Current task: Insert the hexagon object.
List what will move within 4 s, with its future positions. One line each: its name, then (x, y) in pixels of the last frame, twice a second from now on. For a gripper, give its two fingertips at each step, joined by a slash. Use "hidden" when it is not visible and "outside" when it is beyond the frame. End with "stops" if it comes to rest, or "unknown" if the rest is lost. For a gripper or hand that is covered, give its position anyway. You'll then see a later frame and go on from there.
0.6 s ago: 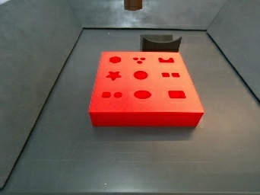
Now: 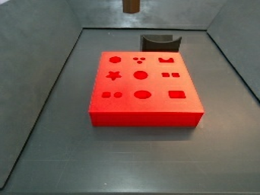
brown hexagonal peg: (131, 2) (129, 12) (127, 22) (124, 31) (116, 37) (114, 41) (114, 45) (113, 50) (113, 53)
robot gripper: outside outside outside (116, 29)/(132, 28) (109, 35)/(124, 34) (107, 38)/(122, 38) (106, 43)/(121, 42) (106, 48)/(120, 48) (105, 51)/(120, 51)

